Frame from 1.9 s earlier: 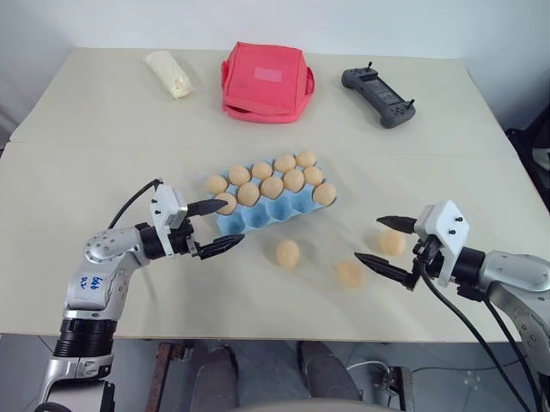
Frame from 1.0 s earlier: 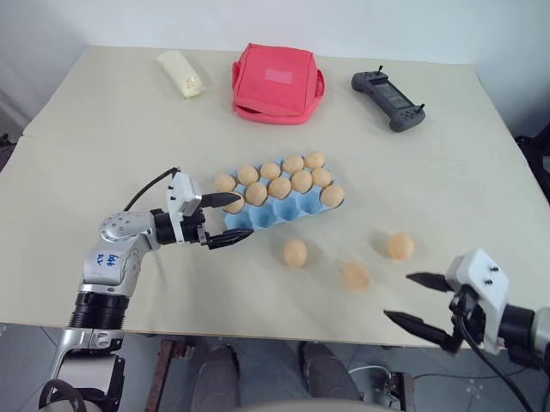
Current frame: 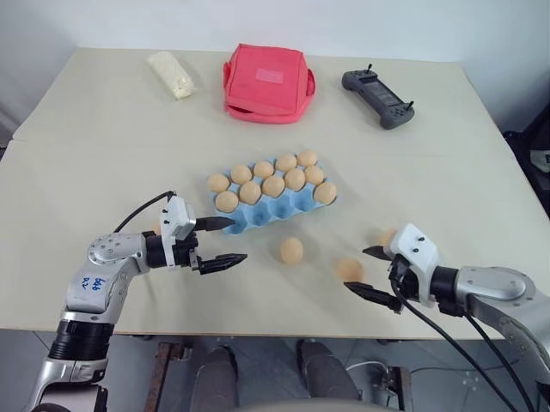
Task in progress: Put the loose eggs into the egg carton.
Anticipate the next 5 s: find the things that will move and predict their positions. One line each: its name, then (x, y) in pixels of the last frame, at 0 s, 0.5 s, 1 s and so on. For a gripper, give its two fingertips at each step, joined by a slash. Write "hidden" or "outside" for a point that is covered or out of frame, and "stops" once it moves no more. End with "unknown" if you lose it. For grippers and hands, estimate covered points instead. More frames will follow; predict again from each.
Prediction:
brown egg: (351, 270) (346, 251) (332, 193) (313, 195) (302, 197) (303, 198) (301, 197) (302, 197) (302, 197) (297, 197) (294, 197)
brown egg: (392, 240) (392, 240) (392, 241) (391, 242) (391, 242) (395, 243) (391, 240) (392, 242) (390, 241) (374, 208) (316, 187)
brown egg: (165, 229) (162, 231) hidden hidden (160, 233) hidden hidden hidden (164, 232) (160, 235) (155, 238)
left gripper: (235, 221)/(247, 256) (229, 218)/(244, 252) (225, 215)/(242, 247) (226, 213)/(243, 245) (226, 209)/(245, 241) (227, 209)/(244, 240) (223, 208)/(239, 239) (224, 206)/(241, 236) (216, 222)/(233, 254) (208, 223)/(226, 256) (199, 220)/(219, 254)
right gripper: (362, 251)/(344, 283) (350, 239)/(341, 255) (339, 182)/(327, 195) (323, 176)/(304, 199) (313, 174)/(291, 204) (379, 214)/(357, 247) (454, 253)/(426, 286) (416, 219)/(388, 241) (393, 223)/(374, 236) (368, 195)/(355, 207) (311, 174)/(299, 188)

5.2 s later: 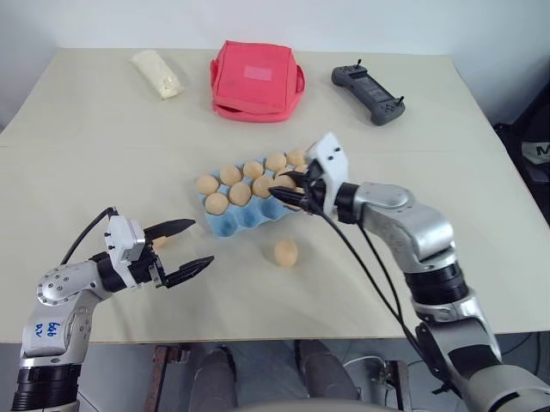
brown egg: (295, 197) hidden (290, 197) (291, 197) (294, 197) (294, 197) (292, 197) (290, 197) hidden (281, 196) (281, 196)
brown egg: (284, 188) (267, 205) (267, 207) (268, 207) (271, 207) (271, 207) (269, 207) (265, 207) (257, 207) stops
brown egg: (286, 253) (283, 252) (282, 252) (283, 252) (285, 252) (285, 251) (275, 222) (253, 187) (234, 199) (234, 214) (235, 214)
brown egg: (154, 239) (152, 238) (151, 239) (153, 239) (154, 237) (154, 237) (151, 237) (147, 239) (141, 244) stops
left gripper: (196, 221)/(215, 257) (196, 225)/(214, 260) (196, 220)/(215, 255) (194, 218)/(213, 251) (181, 222)/(202, 255) (166, 228)/(188, 261) (169, 223)/(192, 257) (174, 219)/(197, 252) (174, 218)/(197, 250) (165, 209)/(192, 240) (136, 192)/(175, 214)
right gripper: (280, 174)/(268, 190) (265, 176)/(246, 200) (316, 190)/(300, 223) (341, 217)/(330, 254) (319, 232)/(313, 272) (278, 235)/(274, 269) (269, 210)/(260, 238) (252, 172)/(235, 202) (235, 185)/(218, 211) (243, 164)/(226, 202) (286, 172)/(283, 215)

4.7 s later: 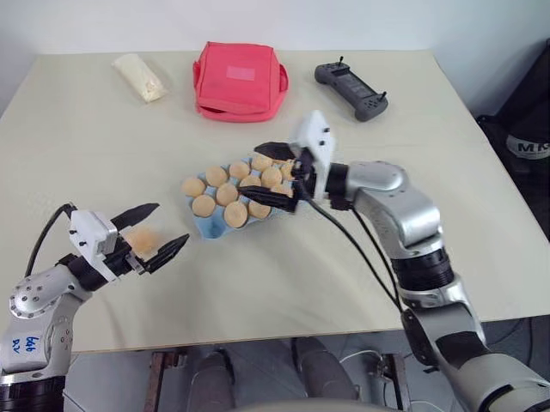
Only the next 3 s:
brown egg: (142, 240) (142, 241) (142, 240) (143, 239) (157, 211) (192, 203) (213, 214)
left gripper: (159, 204)/(189, 233) (121, 185)/(166, 201) (122, 213)/(163, 217) (125, 233)/(161, 230) (142, 204)/(175, 207) (183, 192)/(211, 202) (213, 201)/(233, 215)
right gripper: (253, 148)/(237, 189) (308, 188)/(314, 233) (310, 194)/(317, 236) (311, 200)/(319, 240) (313, 200)/(320, 240) (319, 199)/(323, 240) (323, 202)/(324, 243)

